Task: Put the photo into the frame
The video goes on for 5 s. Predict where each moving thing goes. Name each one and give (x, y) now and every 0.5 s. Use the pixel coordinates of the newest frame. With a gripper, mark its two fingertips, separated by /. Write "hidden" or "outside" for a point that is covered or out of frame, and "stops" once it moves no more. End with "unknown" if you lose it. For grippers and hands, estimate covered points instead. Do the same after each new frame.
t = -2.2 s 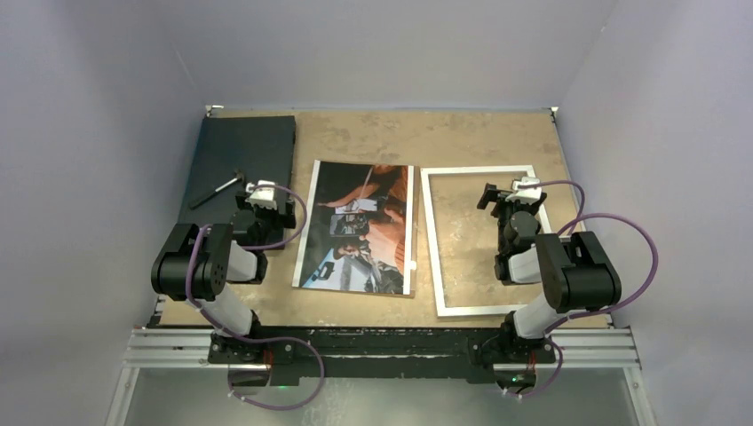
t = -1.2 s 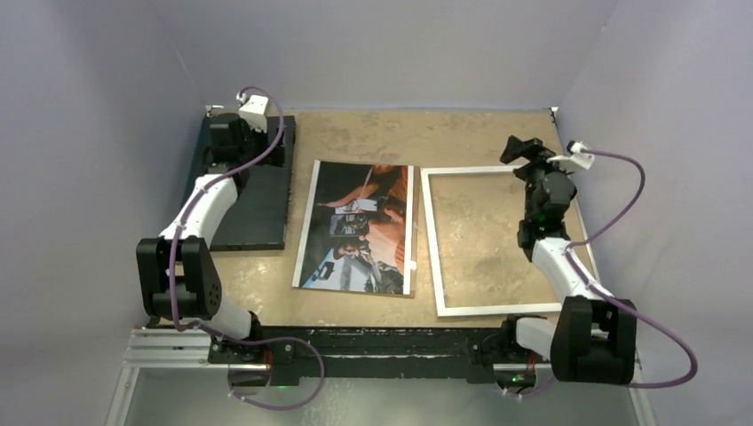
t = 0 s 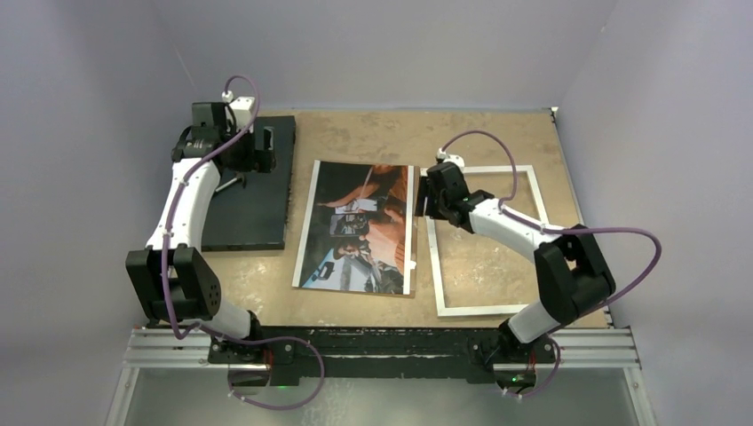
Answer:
wooden picture frame: (488, 239) (488, 239) (481, 214) (470, 188) (439, 159) (403, 149) (391, 153) (388, 158) (396, 170) (418, 188) (430, 208)
robot's left gripper: (241, 162)/(276, 165) (247, 172)/(281, 174) (254, 181)/(286, 184) (287, 183)/(316, 184) (342, 188)/(367, 187) (375, 189)/(398, 190) (385, 191)/(401, 191) (363, 187)/(369, 186) (343, 188)/(348, 188) (362, 201)/(368, 201) (370, 210)/(376, 210)
robot's right gripper: (420, 208)/(443, 210) (426, 227)/(435, 228) (426, 212)/(431, 213) (421, 150)/(426, 151) (411, 112)/(414, 114) (404, 94)/(404, 97) (403, 93)/(402, 97) (412, 111)/(411, 123) (427, 135)/(432, 142) (470, 162)/(481, 170) (480, 193)/(494, 202)

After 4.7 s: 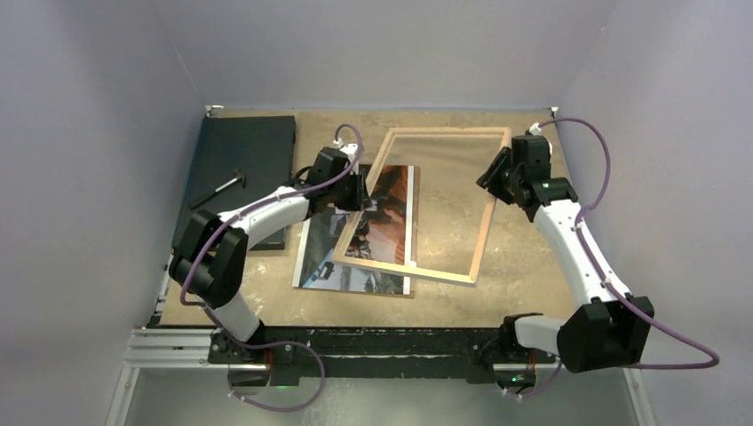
wooden picture frame: (426, 198) (432, 213) (433, 223) (434, 224) (434, 221) (432, 223) (442, 227) (466, 227) (487, 227) stops
robot's left gripper: (365, 204)/(371, 204) (374, 211)/(380, 212) (377, 209)/(383, 210) (377, 211)/(383, 211) (378, 212)/(384, 212) (377, 214)/(383, 214) (374, 207)/(394, 206) (340, 198)/(363, 198) (319, 196)/(346, 201) (305, 193)/(333, 200) (290, 167)/(323, 175)
robot's right gripper: (479, 181)/(491, 188) (480, 193)/(497, 204) (478, 211)/(499, 224) (490, 189)/(517, 207) (403, 161)/(432, 171) (380, 178)/(401, 185) (384, 185)/(389, 187) (407, 188)/(413, 189) (423, 200)/(429, 200) (427, 194)/(437, 194) (419, 171)/(450, 174)

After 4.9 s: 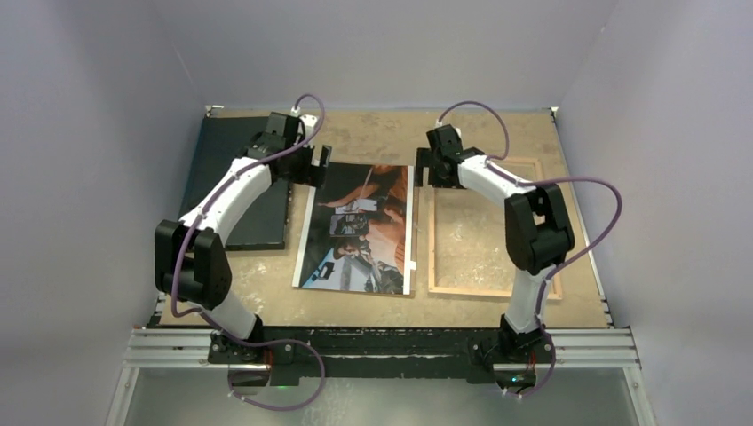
robot's left gripper: (292, 175)/(324, 182) (268, 151)/(303, 156) (289, 197)/(316, 201) (302, 203)/(325, 208) (308, 202)/(320, 205) (316, 200)/(319, 201) stops
robot's right gripper: (422, 183)/(452, 185) (406, 157)/(433, 166) (390, 185)/(419, 191) (396, 197)/(424, 204) (393, 197)/(420, 204) (393, 194)/(420, 202) (394, 185)/(420, 193) (395, 195)/(421, 202) (393, 192)/(419, 197) (380, 184)/(402, 188) (385, 185)/(400, 190)

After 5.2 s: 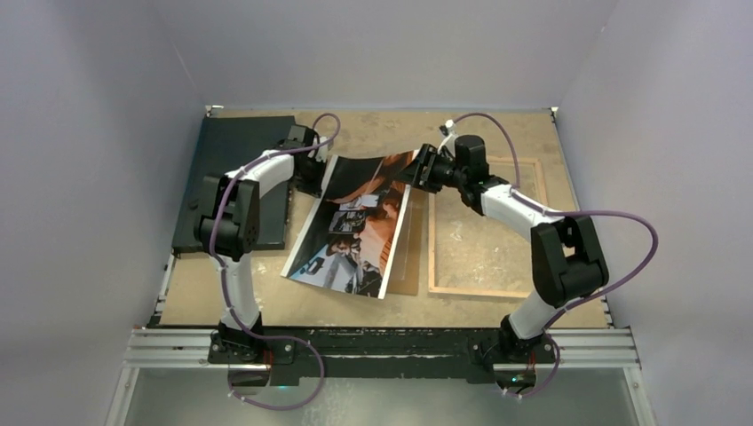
clear plastic sheet: (359, 222) (360, 217) (357, 222) (357, 221) (359, 219) (376, 209) (416, 188) (458, 167) (488, 150) (508, 142) (513, 147)
robot's left gripper: (318, 196)/(320, 196) (320, 194)/(321, 194) (320, 194)/(321, 194) (313, 191)/(321, 193) (301, 193)/(308, 194) (303, 194)/(309, 195) (314, 195)/(319, 196) (320, 187)/(327, 188) (372, 219)/(379, 224) (376, 213)/(381, 217) (365, 200)/(373, 207)
robot's right gripper: (395, 177)/(406, 181) (396, 165)/(405, 170) (383, 179)/(392, 185) (393, 174)/(397, 178) (401, 173)/(404, 177) (409, 176)/(409, 176) (460, 124)/(460, 124) (505, 105)/(505, 105) (532, 96)/(532, 96) (530, 108)/(530, 108) (531, 113)/(531, 113)

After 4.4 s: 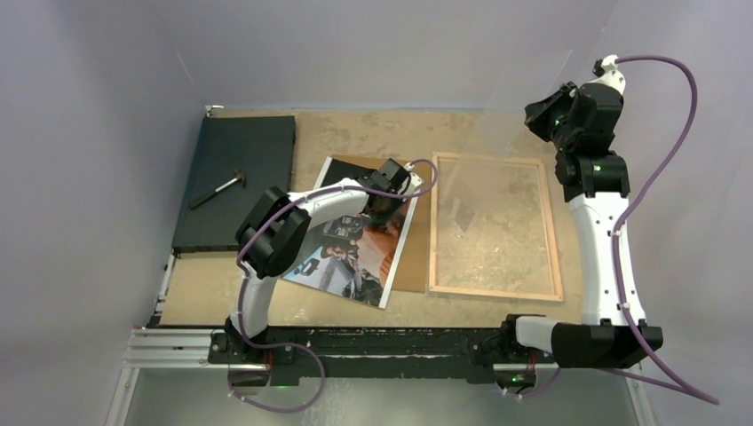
wooden picture frame: (491, 225) (491, 225) (491, 225) (491, 225) (496, 225) (500, 225) (498, 225) (498, 225) (497, 225) (490, 224) (474, 224)
brown backing board: (374, 222) (375, 222) (375, 222) (375, 222) (378, 221) (378, 221) (362, 216) (352, 213) stops
clear plastic sheet: (507, 141) (512, 146) (517, 151) (523, 155) stops
robot's left gripper: (378, 216)/(382, 221) (360, 199)/(366, 205) (406, 240)/(413, 255) (418, 233)/(425, 247) (425, 231)/(432, 246) (428, 230)/(436, 244) (410, 220)/(418, 233) (406, 214)/(415, 228) (434, 208)/(448, 221) (424, 212)/(436, 220) (411, 211)/(424, 219)
robot's right gripper: (531, 106)/(531, 106) (529, 113)/(529, 113) (534, 115)/(534, 115) (557, 122)/(557, 122) (564, 124)/(564, 124) (566, 125)/(566, 125) (558, 130)/(558, 130) (561, 125)/(561, 125) (580, 126)/(580, 126) (574, 127)/(574, 127) (562, 129)/(562, 129)

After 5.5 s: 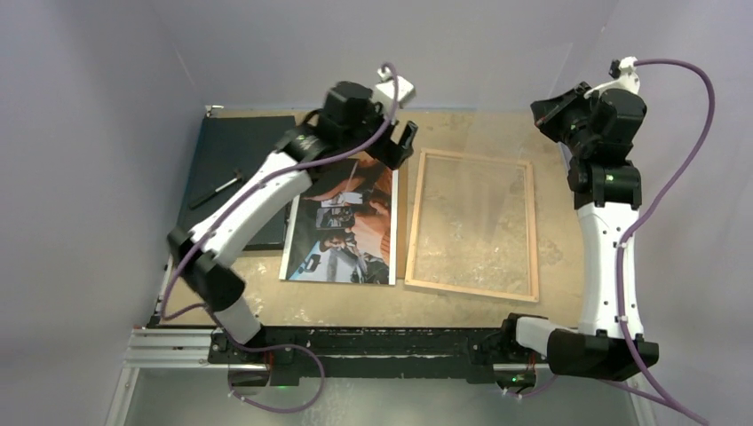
clear plastic sheet: (487, 139) (445, 113) (426, 167) (449, 200) (462, 214) (463, 220) (474, 203) (490, 178) (501, 185) (504, 189) (504, 191)
robot's left gripper: (386, 130)/(413, 152) (342, 143)/(366, 160) (347, 169)/(366, 183) (363, 206)/(381, 222) (384, 218)/(398, 232) (397, 223)/(410, 235) (397, 212)/(415, 226) (396, 192)/(419, 205) (411, 205)/(432, 215) (420, 210)/(430, 216) (430, 205)/(433, 207)
robot's right gripper: (536, 103)/(536, 103) (496, 89)/(496, 89) (481, 137)/(481, 137) (497, 164)/(497, 164) (502, 172)/(503, 173) (488, 183)/(493, 189) (494, 177)/(494, 177) (548, 114)/(548, 114) (554, 128)/(554, 128) (557, 131)/(557, 131) (559, 135)/(559, 135)

